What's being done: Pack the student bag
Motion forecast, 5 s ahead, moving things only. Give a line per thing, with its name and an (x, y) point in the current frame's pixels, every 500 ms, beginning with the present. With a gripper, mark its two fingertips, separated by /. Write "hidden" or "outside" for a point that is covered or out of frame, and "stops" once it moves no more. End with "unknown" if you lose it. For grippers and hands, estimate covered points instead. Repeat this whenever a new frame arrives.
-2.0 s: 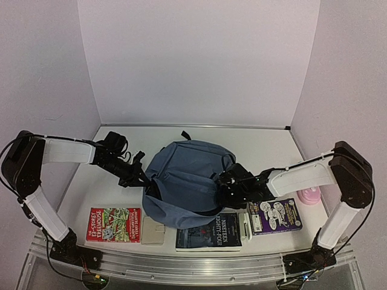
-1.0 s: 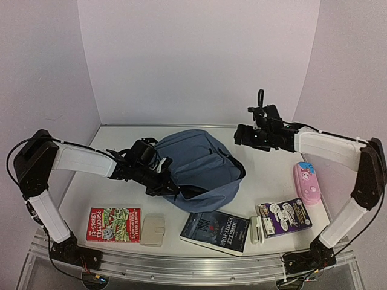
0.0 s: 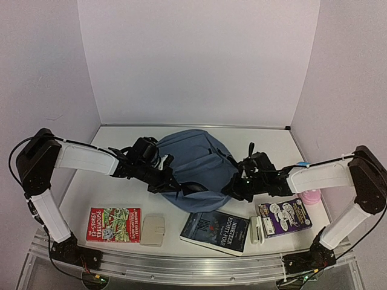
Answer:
blue backpack: (198, 170) (204, 168) (215, 169) stops
robot's left gripper: (180, 189)/(180, 189) (179, 184)/(180, 184) (181, 188)/(188, 186) (190, 187)/(199, 186) (196, 190)/(202, 189) (201, 189)/(203, 188) (202, 188)/(203, 188) (202, 188)/(202, 188) (200, 187)/(200, 187) (201, 185)/(201, 185) (198, 183)/(198, 183)
robot's right gripper: (222, 191)/(224, 192) (245, 163)/(245, 163) (253, 151)/(270, 157) (249, 166)/(263, 173) (248, 162)/(262, 171) (248, 166)/(262, 174) (231, 180)/(247, 182) (215, 184)/(225, 180) (211, 189)/(219, 184) (208, 193)/(213, 189) (210, 192)/(210, 192)

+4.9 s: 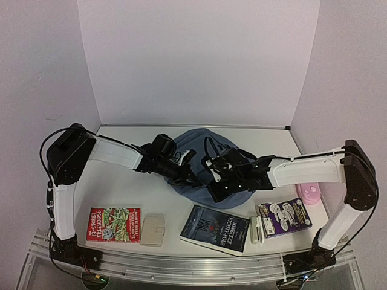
robot's left gripper: (199, 184)/(199, 184) (194, 180)/(194, 180) (194, 181)/(195, 181) (194, 181)/(195, 181) (194, 182)/(195, 181) (192, 181)/(192, 181) (186, 180)/(186, 180) (181, 176)/(181, 176) (159, 169)/(173, 164) (152, 154)/(167, 150) (161, 157)/(168, 156)
robot's right gripper: (210, 191)/(210, 191) (212, 196)/(212, 196) (199, 184)/(207, 180) (202, 190)/(209, 185) (203, 188)/(210, 183) (206, 188)/(206, 188) (211, 187)/(211, 187) (210, 188)/(210, 188) (206, 173)/(229, 166) (243, 174)/(264, 180) (241, 178)/(254, 186)

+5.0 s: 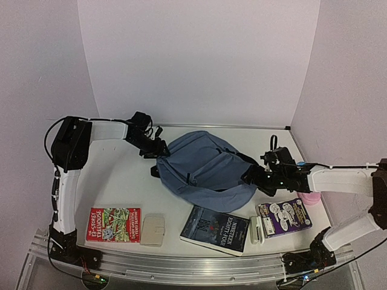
blue backpack: (207, 172) (201, 170) (187, 174) (187, 174) (187, 175) (187, 176) (187, 176) (187, 177) (186, 176) (178, 176) (174, 178)
robot's left gripper: (159, 157)/(169, 155) (158, 158)/(158, 158) (134, 171)/(144, 166) (146, 170)/(160, 167) (171, 179)/(186, 177) (205, 179)/(221, 180) (213, 185)/(225, 187) (218, 184)/(218, 184) (192, 158)/(192, 158) (156, 158)/(156, 158) (144, 172)/(151, 169)
robot's right gripper: (242, 178)/(257, 186) (243, 177)/(243, 177) (225, 162)/(236, 166) (226, 167)/(238, 172) (237, 176)/(238, 177) (239, 185)/(240, 186) (236, 185)/(236, 185) (236, 185)/(236, 185) (238, 186)/(238, 186) (233, 176)/(233, 176) (229, 177)/(229, 177)

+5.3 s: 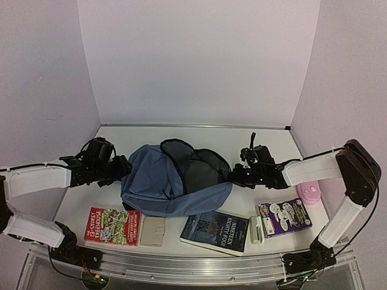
robot's left gripper: (118, 174)/(131, 166) (138, 157)/(158, 148) (189, 159)/(211, 159) (198, 174)/(219, 182) (189, 178)/(201, 185) (179, 170)/(179, 170) (142, 169)/(144, 168) (135, 176)/(149, 165) (124, 169)/(140, 156) (136, 165)/(152, 156) (181, 170)/(199, 183)
robot's right gripper: (229, 177)/(229, 177) (227, 176)/(227, 176) (225, 174)/(225, 174) (225, 174)/(225, 175) (225, 175)/(225, 175) (226, 177)/(226, 177) (225, 179)/(225, 179) (226, 180)/(226, 180) (227, 180)/(227, 180) (224, 163)/(240, 169) (230, 150)/(250, 158)

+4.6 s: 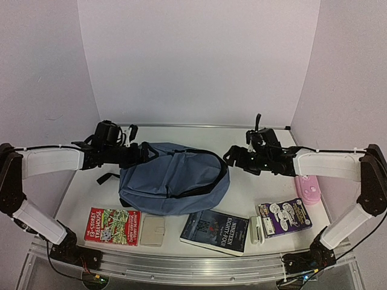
robot's left gripper: (142, 160)/(159, 155) (186, 177)/(203, 193) (182, 177)/(199, 195) (184, 175)/(197, 186) (182, 171)/(188, 174) (177, 171)/(178, 171) (172, 171)/(173, 171) (157, 167)/(176, 167) (155, 160)/(177, 168) (157, 159)/(168, 162) (140, 168)/(140, 168)
robot's right gripper: (224, 158)/(242, 164) (232, 150)/(251, 157) (236, 153)/(256, 161) (236, 153)/(255, 161) (232, 158)/(250, 166) (206, 159)/(216, 168) (198, 162)/(205, 170) (184, 148)/(184, 148) (171, 146)/(171, 146) (169, 143)/(169, 143) (183, 137)/(193, 145)

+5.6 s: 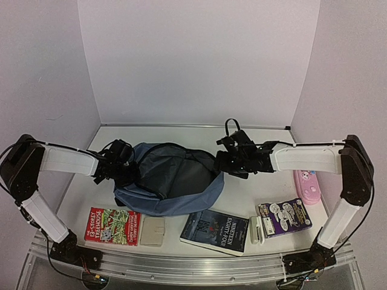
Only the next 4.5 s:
blue backpack: (168, 179) (168, 179) (168, 178) (173, 174) stops
robot's left gripper: (136, 179)/(138, 178) (133, 172)/(147, 168) (148, 156)/(157, 154) (143, 161)/(143, 161) (144, 166)/(144, 166) (136, 168)/(143, 164) (132, 160)/(147, 153) (137, 160)/(148, 155) (143, 171)/(146, 170) (137, 170)/(149, 166)
robot's right gripper: (215, 164)/(234, 169) (220, 171)/(231, 174) (221, 172)/(229, 173) (234, 166)/(234, 166) (240, 165)/(240, 165) (236, 162)/(248, 165) (238, 159)/(257, 164) (240, 164)/(253, 170) (236, 192)/(248, 196) (240, 219)/(252, 223)

